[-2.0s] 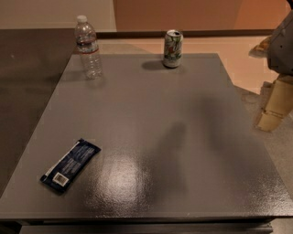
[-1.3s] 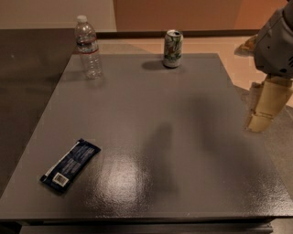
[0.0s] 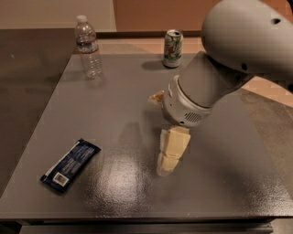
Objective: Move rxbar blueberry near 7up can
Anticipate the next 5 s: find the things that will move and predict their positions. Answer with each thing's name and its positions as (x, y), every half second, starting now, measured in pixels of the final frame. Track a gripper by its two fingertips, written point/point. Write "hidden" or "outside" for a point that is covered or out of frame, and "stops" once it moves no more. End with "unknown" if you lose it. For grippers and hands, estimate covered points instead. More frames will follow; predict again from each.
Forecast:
dark blue rxbar blueberry bar: (71, 165) (71, 165) (71, 165) (71, 165) (71, 165) (71, 165) (71, 165) (70, 165) (70, 163) (71, 159) (77, 152)
robot gripper: (162, 173)/(149, 100) (137, 180)/(130, 108) (128, 186)/(122, 112) (120, 188)/(117, 113) (105, 191)/(110, 117) (91, 190)/(102, 117) (76, 191)/(92, 119) (71, 187)/(88, 120) (68, 179)/(84, 123) (66, 170)/(79, 128) (68, 161)/(76, 133)

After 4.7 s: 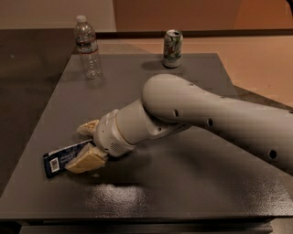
dark blue rxbar blueberry bar: (72, 157) (79, 150) (93, 139) (110, 128) (125, 120) (141, 113) (156, 109) (162, 103) (162, 97) (163, 88) (168, 77)
robot gripper: (66, 167)/(77, 130) (69, 158)/(75, 134) (82, 146)/(86, 127) (99, 135)/(105, 116) (115, 127)/(122, 107) (131, 119)/(138, 100) (146, 112)/(154, 96) (152, 106)/(159, 90) (152, 99)/(160, 85) (155, 88)/(164, 77) (160, 76)/(170, 67)

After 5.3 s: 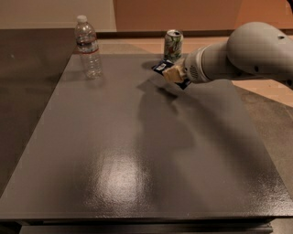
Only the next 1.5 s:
dark blue rxbar blueberry bar: (172, 74) (177, 73) (179, 74) (178, 76)
robot gripper: (163, 73)/(174, 64) (169, 71)/(179, 63) stops

